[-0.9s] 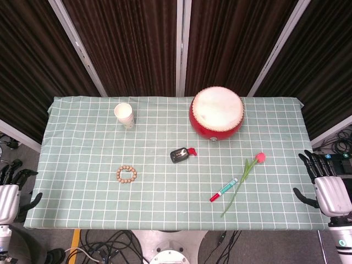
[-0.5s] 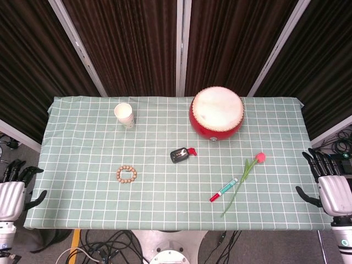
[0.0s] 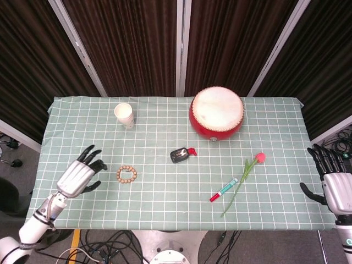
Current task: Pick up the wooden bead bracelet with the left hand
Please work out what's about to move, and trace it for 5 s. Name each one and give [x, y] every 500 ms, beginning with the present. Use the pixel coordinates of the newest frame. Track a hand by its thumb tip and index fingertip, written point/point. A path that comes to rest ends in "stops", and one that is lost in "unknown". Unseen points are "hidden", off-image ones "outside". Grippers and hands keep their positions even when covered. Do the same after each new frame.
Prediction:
left robot hand: [100, 182]/[106, 169] [121, 185]/[129, 175] [122, 185]/[130, 176] [124, 183]/[129, 176] [125, 179]/[127, 175] [127, 172]/[127, 173] [131, 169]/[129, 173] [129, 168]/[125, 175] [127, 169]/[121, 176] [127, 170]/[120, 177] [129, 171]/[124, 177]
right robot hand: [301, 184]/[308, 149] [305, 184]/[313, 149] [304, 184]/[313, 149] [306, 185]/[315, 150] [308, 185]/[318, 150] [311, 184]/[323, 150] [314, 183]/[327, 148] [315, 182]/[330, 146] [316, 183]/[331, 146] stops

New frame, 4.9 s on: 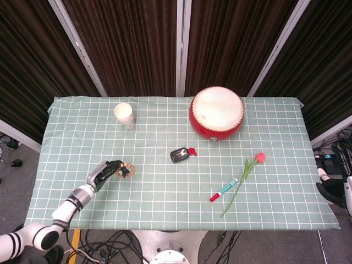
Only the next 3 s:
wooden bead bracelet: [125, 170] [125, 170] [124, 171] [123, 172] [124, 173] [127, 169] [128, 163]
left robot hand: [129, 172]/[124, 177] [129, 170]/[123, 178] [127, 173]/[119, 178] [127, 174]/[118, 179] [128, 175]/[122, 179] [129, 174]/[126, 178] [124, 169]/[128, 167]

